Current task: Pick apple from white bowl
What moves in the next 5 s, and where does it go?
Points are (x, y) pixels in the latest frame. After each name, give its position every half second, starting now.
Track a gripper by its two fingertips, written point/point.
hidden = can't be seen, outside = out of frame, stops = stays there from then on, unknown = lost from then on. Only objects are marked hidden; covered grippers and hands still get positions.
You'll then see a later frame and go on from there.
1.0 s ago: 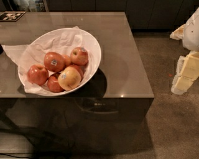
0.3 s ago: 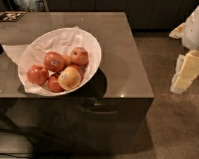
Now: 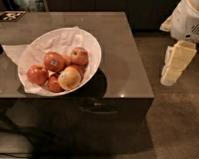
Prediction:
robot gripper: (166, 83)/(162, 29) (146, 69)/(142, 16) (134, 61)/(131, 8) (124, 57)/(122, 4) (109, 55)/(108, 4) (93, 54)/(94, 3) (79, 59)/(80, 9) (66, 66)/(66, 18) (60, 69)/(60, 23) (59, 69)/(59, 27) (58, 69)/(58, 30)

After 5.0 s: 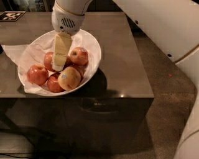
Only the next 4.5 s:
red apple with sticker: (54, 62) (54, 62) (54, 62) (54, 62) (54, 62) (54, 62) (54, 62) (54, 60) (51, 53) (49, 47)
orange-yellow apple: (64, 62) (64, 62) (64, 62) (64, 62) (63, 62) (63, 62) (63, 62) (60, 64) (53, 68) (56, 67)
robot gripper: (58, 69)/(58, 30) (56, 71)/(57, 36) (52, 71)/(54, 38) (53, 73)/(55, 40) (53, 72)/(56, 48) (51, 70)/(55, 55) (51, 70)/(55, 55) (50, 68)/(54, 52) (47, 61)/(51, 46) (44, 54)/(48, 39)

